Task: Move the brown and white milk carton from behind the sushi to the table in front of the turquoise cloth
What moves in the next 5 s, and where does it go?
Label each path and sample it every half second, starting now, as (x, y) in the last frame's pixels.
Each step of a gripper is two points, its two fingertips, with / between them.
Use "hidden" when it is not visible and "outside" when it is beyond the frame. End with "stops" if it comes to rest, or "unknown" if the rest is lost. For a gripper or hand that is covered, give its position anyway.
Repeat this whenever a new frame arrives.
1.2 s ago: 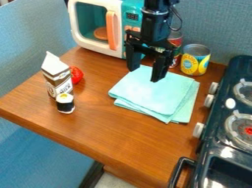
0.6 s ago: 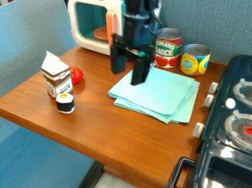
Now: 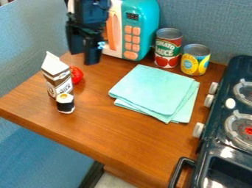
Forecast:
brown and white milk carton: (57, 77) (57, 77) (57, 77) (57, 77) (57, 77) (57, 77) (57, 77) (57, 77) (59, 78) (61, 74) (62, 67)
black robot gripper: (78, 53)/(91, 64) (65, 47)/(79, 58) (65, 43)/(79, 55) (53, 45)/(67, 55) (39, 47)/(53, 57) (36, 52)/(50, 61) (33, 56)/(47, 65) (37, 62)/(52, 70) (42, 67)/(58, 76) (47, 64)/(63, 73) (47, 57)/(64, 66)

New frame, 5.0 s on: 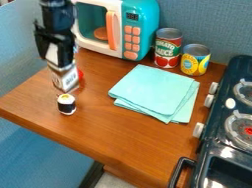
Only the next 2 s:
brown and white milk carton: (62, 67) (89, 65) (128, 100) (144, 115) (144, 121)
black robot gripper: (47, 57)/(64, 66) (73, 53)/(90, 63) (113, 86)/(132, 97) (130, 101)/(149, 115) (126, 108)/(148, 123)

